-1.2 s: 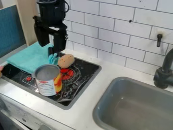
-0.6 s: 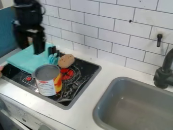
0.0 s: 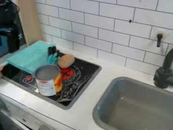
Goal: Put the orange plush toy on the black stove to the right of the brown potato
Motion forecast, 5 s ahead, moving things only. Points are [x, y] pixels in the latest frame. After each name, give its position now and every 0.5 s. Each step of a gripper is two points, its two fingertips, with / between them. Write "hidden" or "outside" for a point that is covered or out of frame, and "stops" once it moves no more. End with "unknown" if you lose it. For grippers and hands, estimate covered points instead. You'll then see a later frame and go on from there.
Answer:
orange plush toy: [1, 73] [1, 73] [1, 73] [0, 75] [0, 77] [4, 71] [21, 58] [54, 46] [75, 60] [82, 64] [86, 67]
black robot gripper: [0, 47]/[14, 52] [0, 53]/[5, 58] [0, 60]/[0, 64] [0, 71]/[0, 76] [0, 74]/[1, 78] [1, 68]/[5, 73] [15, 54]/[23, 60] [46, 43]/[56, 49] [68, 57]/[77, 63] [75, 60]/[84, 66] [79, 63]/[88, 70]

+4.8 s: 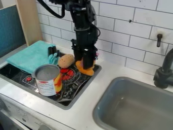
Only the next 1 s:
orange plush toy: [86, 66] [86, 69] [84, 69]
black robot gripper: [79, 62]/[88, 68] [79, 65]/[88, 72] [75, 64]/[86, 72]

